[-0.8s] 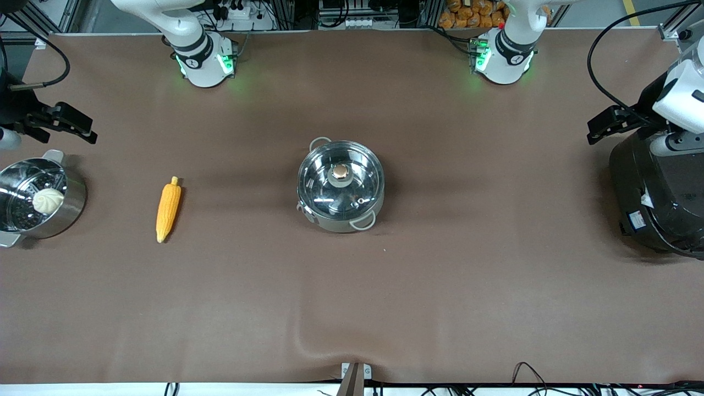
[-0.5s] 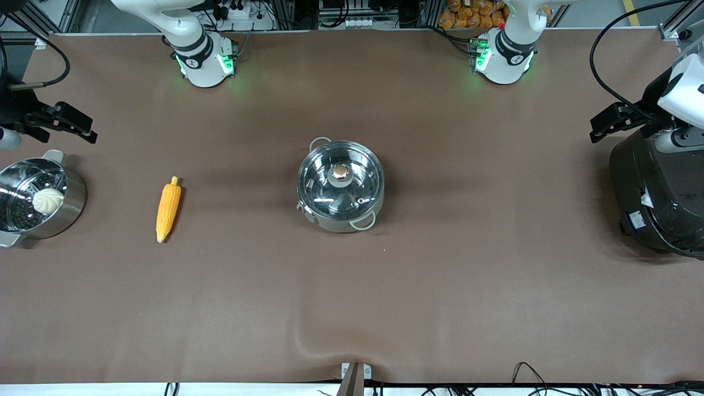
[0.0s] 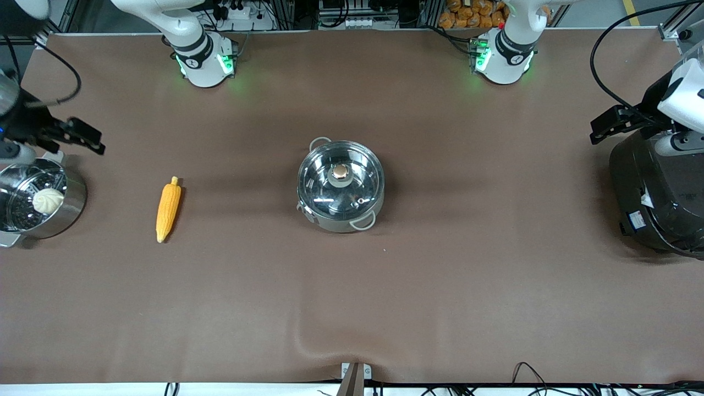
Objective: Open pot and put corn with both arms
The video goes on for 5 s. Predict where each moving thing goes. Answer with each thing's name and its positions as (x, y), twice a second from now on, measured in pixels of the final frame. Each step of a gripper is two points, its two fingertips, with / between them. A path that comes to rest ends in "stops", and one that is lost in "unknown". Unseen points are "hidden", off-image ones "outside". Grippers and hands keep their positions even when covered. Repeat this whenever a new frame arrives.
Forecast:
yellow corn cob: (168, 209) (168, 209) (168, 209) (168, 209) (168, 209) (168, 209) (168, 209) (167, 212) (163, 218) (150, 215) (142, 211)
glass pot lid with knob: (341, 179) (341, 179) (341, 179) (341, 179) (341, 179) (341, 179) (341, 179) (341, 179) (342, 179) (352, 176) (366, 175)
robot's left gripper: (594, 141)/(640, 135) (562, 143)/(607, 141) (429, 163)/(467, 154) (342, 169)/(374, 155) (330, 176)/(360, 161) (329, 182)/(354, 170) (329, 180)/(350, 170) (328, 178)/(348, 168) (329, 179)/(349, 170) (332, 178)/(347, 171) (354, 168)/(371, 160)
robot's right gripper: (59, 150)/(102, 151) (101, 192)/(137, 194) (130, 203)/(161, 204) (141, 209)/(171, 209) (146, 214)/(175, 213) (146, 212)/(174, 212) (150, 210)/(177, 210) (160, 213)/(173, 212) (157, 220)/(167, 219) (143, 218)/(155, 217) (133, 213)/(146, 212)

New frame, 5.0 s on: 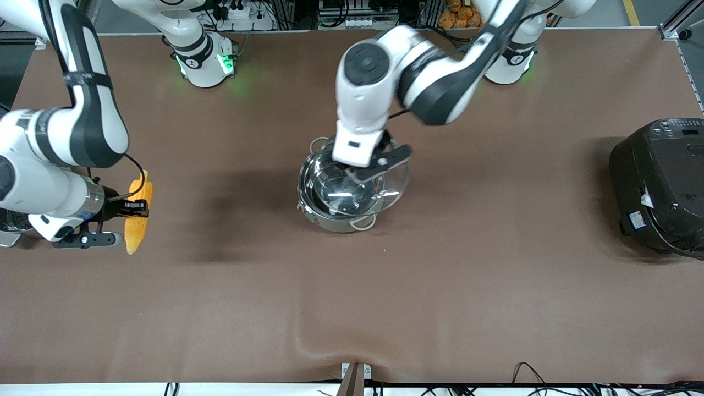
yellow corn cob: (137, 212) (209, 193) (281, 174) (326, 172) (337, 181) (339, 186) stops
glass pot lid with knob: (362, 174) (424, 189) (487, 204) (511, 209) stops
robot's left gripper: (350, 169)/(367, 161) (448, 189)/(466, 181) (515, 213)/(531, 208) (509, 206)/(524, 202) (507, 206)/(524, 201) (526, 215)/(555, 205) (565, 201)/(601, 193) (590, 184)/(631, 176) (598, 152)/(644, 148) (595, 147)/(642, 143) (593, 144)/(639, 141)
robot's right gripper: (133, 214)/(145, 213) (190, 197)/(203, 198) (282, 159)/(295, 161) (325, 169)/(336, 172) (331, 177)/(342, 180) (331, 183)/(344, 187) (328, 179)/(357, 190) (278, 175)/(308, 191) (136, 156)/(176, 163) (24, 156)/(71, 159) (16, 150)/(63, 153)

